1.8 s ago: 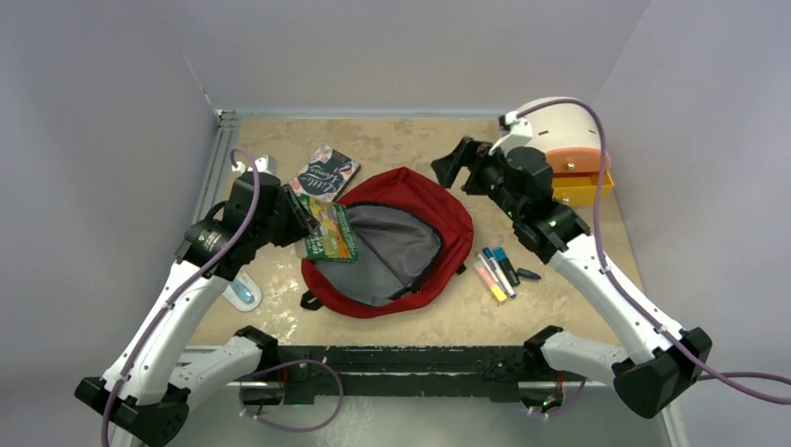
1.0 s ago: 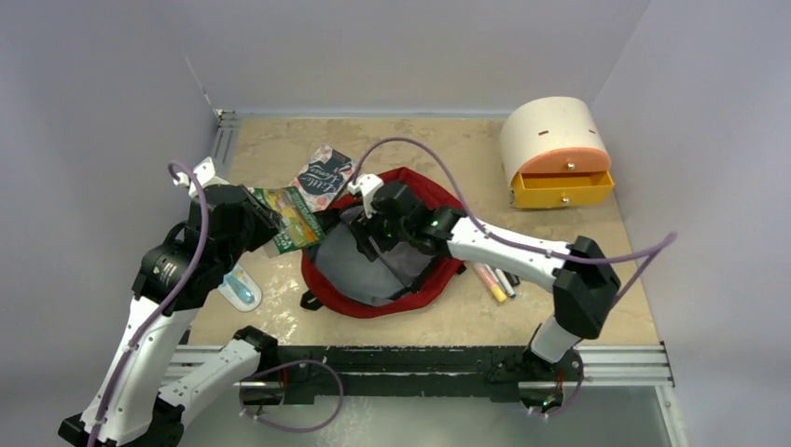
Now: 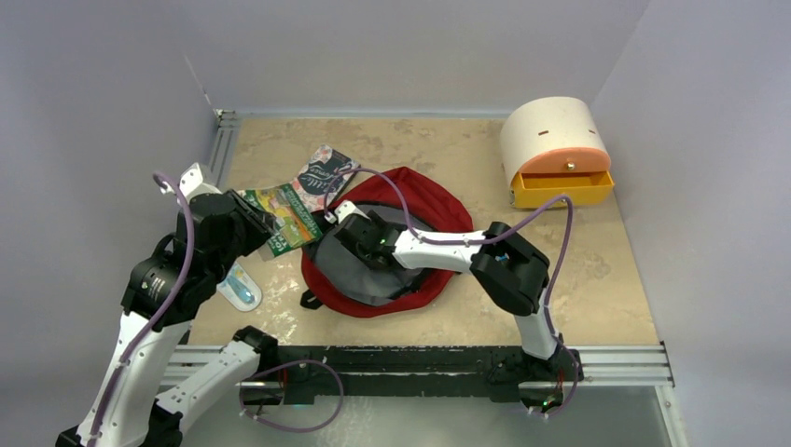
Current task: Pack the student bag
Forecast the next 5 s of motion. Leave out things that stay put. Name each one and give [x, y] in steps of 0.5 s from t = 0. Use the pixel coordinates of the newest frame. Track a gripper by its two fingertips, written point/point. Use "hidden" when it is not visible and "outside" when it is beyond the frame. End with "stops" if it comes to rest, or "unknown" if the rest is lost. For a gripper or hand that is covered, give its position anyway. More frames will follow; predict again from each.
red backpack with grey lining: [387, 243] [393, 238] [385, 237] [380, 234] [375, 233] [373, 233] [369, 235] stops
green book: [282, 221] [281, 225] [300, 228] [322, 234] [340, 231] [351, 222] [360, 217] [371, 211] [378, 209] [378, 212] [378, 218]
robot's left gripper: [264, 220]/[271, 215] [264, 225]/[271, 219] [278, 225]/[285, 220] [308, 236]/[314, 231] [324, 226]/[329, 221] [339, 222]/[344, 216] [356, 215]/[360, 210] [369, 205]/[372, 200] [378, 202]/[382, 196] [370, 216]/[382, 203] [362, 223]/[377, 212]
robot's right gripper: [375, 249]/[389, 235] [385, 240]/[388, 237] [378, 228]/[378, 228] [379, 200]/[379, 200] [372, 200]/[372, 200] [369, 200]/[369, 200] [363, 196]/[363, 196] [360, 197]/[360, 197] [362, 194]/[362, 194] [365, 194]/[365, 194] [371, 196]/[371, 196]

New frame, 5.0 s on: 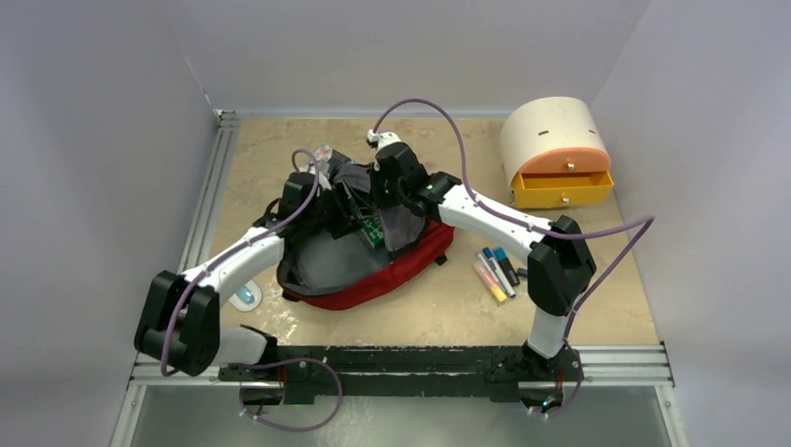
red backpack with grey lining: [366, 235] [366, 236] [378, 242] stops
robot's left gripper: [363, 224]/[377, 213] [342, 220]/[356, 212] [300, 207]/[315, 193] [285, 210]/[299, 193] [291, 217]/[303, 198] [295, 219]/[307, 198] [299, 209]/[311, 190] [297, 206]/[310, 187] [280, 188]/[295, 170] [284, 198]/[299, 181] [289, 199]/[303, 181]
robot's right gripper: [372, 196]/[372, 196] [385, 199]/[385, 199] [396, 205]/[396, 205] [377, 211]/[391, 204] [333, 162]/[358, 151] [347, 165]/[370, 157] [337, 173]/[356, 164] [336, 176]/[348, 169] [340, 188]/[351, 181] [338, 138]/[360, 131] [340, 163]/[357, 159]

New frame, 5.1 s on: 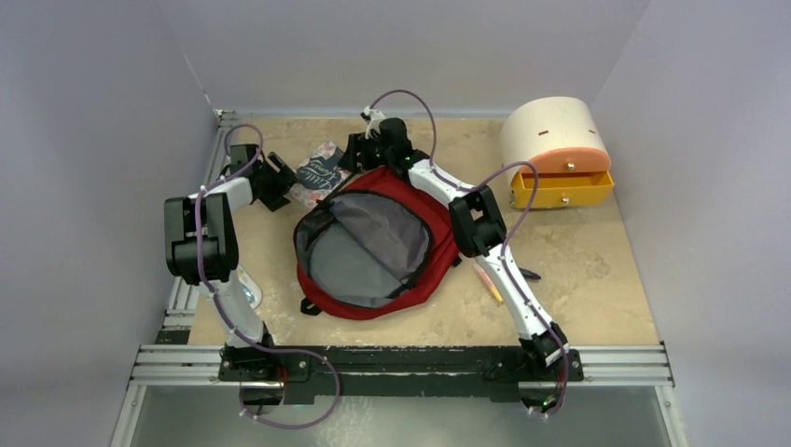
dark floral book: [320, 173] [320, 175] [321, 170] [328, 172] [326, 167] [323, 159] [322, 156] [323, 154] [326, 154] [330, 154] [332, 148]
robot's left gripper: [290, 198]/[304, 181] [291, 198]/[306, 182] [294, 197]/[303, 186] [300, 191]/[301, 190] [300, 178]/[301, 177] [302, 168]/[303, 167] [304, 163]/[305, 161] [305, 161]/[305, 160] [306, 161]/[307, 160] [308, 162]/[308, 161] [295, 158]/[304, 140]
robot's right gripper: [338, 165]/[354, 161] [347, 167]/[350, 166] [348, 155]/[348, 155] [343, 153]/[343, 153] [348, 164]/[355, 161] [349, 164]/[360, 150] [343, 170]/[351, 147] [344, 179]/[349, 155] [334, 183]/[338, 158] [331, 173]/[333, 164] [333, 169]/[334, 162]

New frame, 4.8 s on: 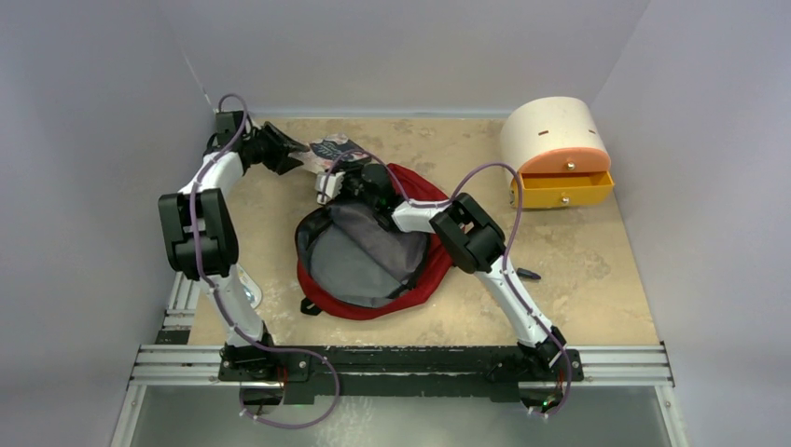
dark floral book: [334, 156] [328, 132] [336, 121] [346, 122] [353, 133] [358, 143] [360, 148] [360, 151] [360, 154] [358, 161] [354, 166]
robot's left gripper: [302, 160]/[308, 149] [270, 135]/[284, 115] [280, 142]/[288, 116] [325, 153]/[333, 123] [333, 163]/[343, 131] [330, 164]/[339, 131] [332, 163]/[341, 134] [332, 163]/[339, 141] [334, 163]/[339, 149] [336, 161]/[338, 155] [336, 165]/[340, 159]
robot's right gripper: [330, 169]/[332, 162] [336, 153]/[338, 147] [354, 116]/[359, 110] [363, 151]/[368, 145] [354, 154]/[359, 147] [352, 163]/[356, 156] [347, 168]/[350, 162] [348, 168]/[351, 162] [344, 174]/[346, 169] [343, 176]/[346, 171] [348, 202]/[364, 175]

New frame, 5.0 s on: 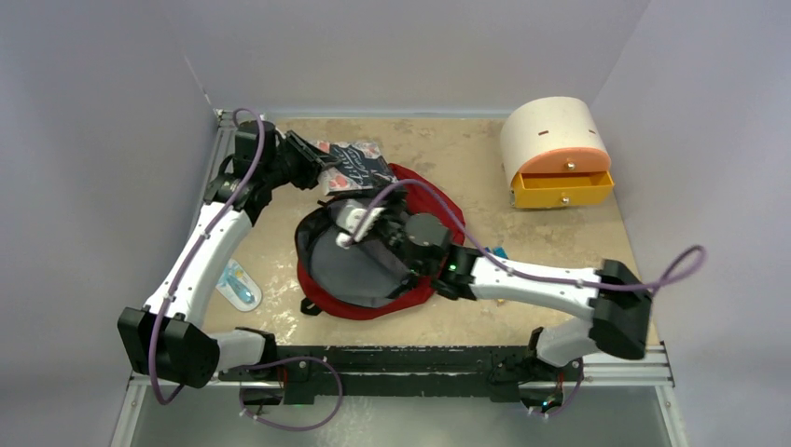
dark floral book: [353, 167] [340, 191] [281, 208] [267, 216] [273, 219] [275, 221] [277, 221] [290, 222] [322, 225] [338, 224] [348, 216]
robot's left gripper: [337, 166]/[340, 160] [323, 187]/[328, 183] [265, 206]/[271, 201] [251, 215]/[257, 209] [256, 216]/[262, 210] [262, 218]/[268, 212] [262, 218]/[268, 212] [267, 217]/[273, 212] [307, 223]/[312, 219] [320, 218]/[324, 213] [327, 215]/[331, 209]
robot's right gripper: [350, 203]/[367, 176] [369, 234]/[393, 211] [364, 258]/[386, 233] [372, 253]/[390, 226] [366, 259]/[382, 230] [369, 254]/[383, 228] [375, 245]/[382, 232] [379, 227]/[379, 227] [376, 207]/[376, 207] [374, 205]/[374, 205] [373, 194]/[373, 194]

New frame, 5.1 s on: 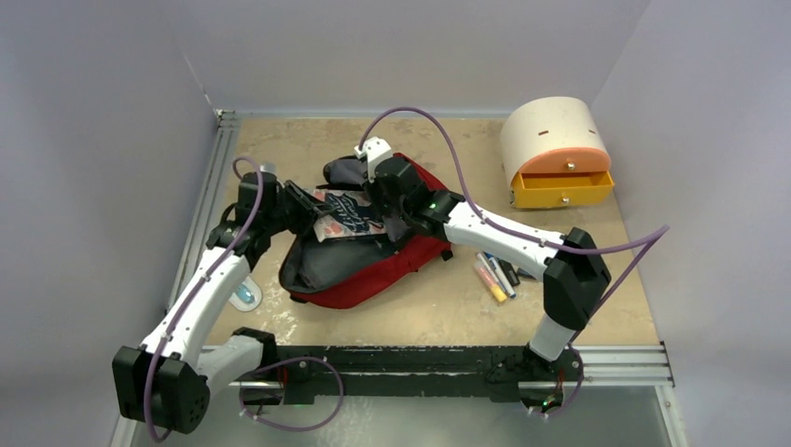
dark floral book: [350, 214] [360, 205] [376, 204] [385, 205] [387, 209] [386, 215] [383, 213] [382, 211] [387, 206] hidden hidden
robot's left gripper: [331, 213]/[334, 207] [344, 200]/[347, 196] [372, 202]/[375, 197] [385, 192]/[388, 188] [376, 204]/[389, 193] [359, 207]/[377, 196] [327, 210]/[347, 201] [289, 238]/[313, 228] [289, 243]/[313, 233] [284, 235]/[308, 223] [286, 232]/[308, 219]
robot's right gripper: [372, 194]/[372, 194] [371, 192]/[371, 192] [368, 190]/[368, 190] [370, 188]/[370, 188] [371, 186]/[371, 186] [372, 186]/[372, 186] [373, 188]/[373, 188] [383, 186]/[383, 186] [406, 166]/[406, 166] [376, 192]/[378, 191] [365, 204]/[383, 192]

